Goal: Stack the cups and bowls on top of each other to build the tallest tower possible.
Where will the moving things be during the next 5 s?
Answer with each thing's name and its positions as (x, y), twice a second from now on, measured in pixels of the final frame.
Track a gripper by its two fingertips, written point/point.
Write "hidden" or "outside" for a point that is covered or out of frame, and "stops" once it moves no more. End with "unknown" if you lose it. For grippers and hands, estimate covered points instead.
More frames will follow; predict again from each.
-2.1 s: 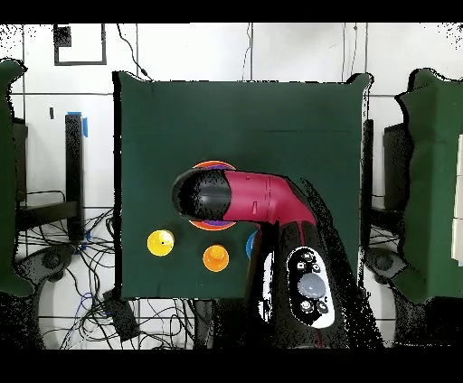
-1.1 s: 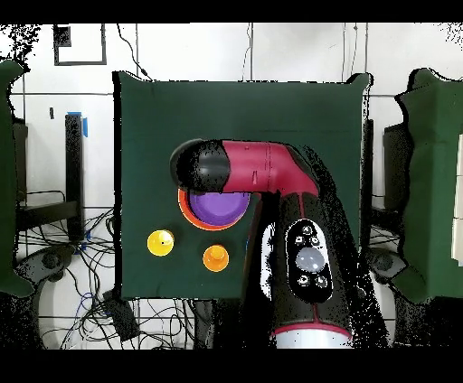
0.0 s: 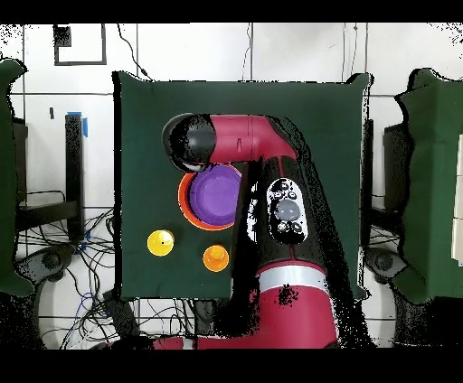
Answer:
gripper: (203, 143)/(217, 150) (204, 142)/(217, 149) (205, 141)/(218, 148) (205, 141)/(218, 148) (205, 140)/(218, 147) (205, 133)/(219, 141) (202, 124)/(218, 133) (210, 133)/(225, 143) (218, 141)/(232, 150) (205, 158)/(219, 167) (188, 161)/(205, 170)

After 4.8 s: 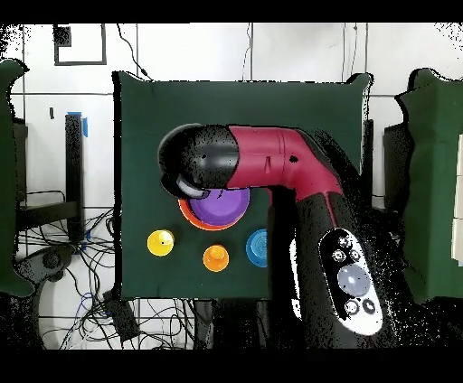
gripper: (193, 163)/(209, 172) (189, 157)/(206, 166) (194, 150)/(210, 159) (197, 152)/(213, 161) (207, 156)/(223, 164) (238, 157)/(254, 165) (267, 164)/(282, 172) (275, 181)/(289, 188) (265, 201)/(279, 206) (253, 217)/(267, 221) (258, 221)/(272, 225)

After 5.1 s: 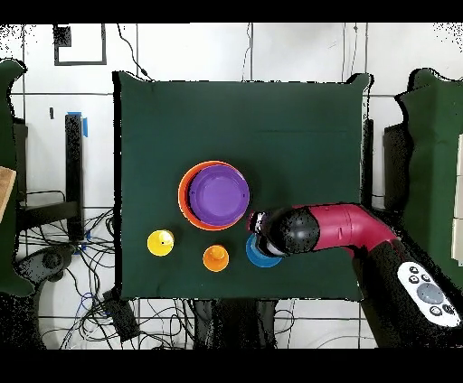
gripper: (259, 222)/(273, 226) (257, 227)/(271, 230) (255, 229)/(269, 232) (260, 226)/(274, 229) (260, 224)/(274, 227) (253, 223)/(267, 226) (252, 226)/(266, 228) (248, 229)/(261, 231) (241, 235)/(255, 236) (230, 241)/(243, 241) (227, 247)/(240, 247)

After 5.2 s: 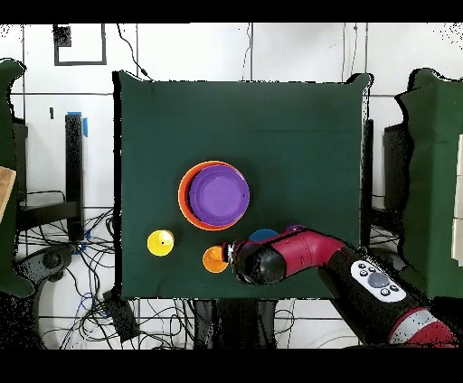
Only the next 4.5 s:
gripper: (228, 247)/(241, 247) (232, 245)/(245, 245) (238, 237)/(251, 238) (235, 239)/(249, 239) (231, 249)/(244, 249) (236, 249)/(249, 249) (242, 245)/(255, 246) (245, 241)/(258, 242) (245, 240)/(258, 241) (251, 240)/(253, 241)

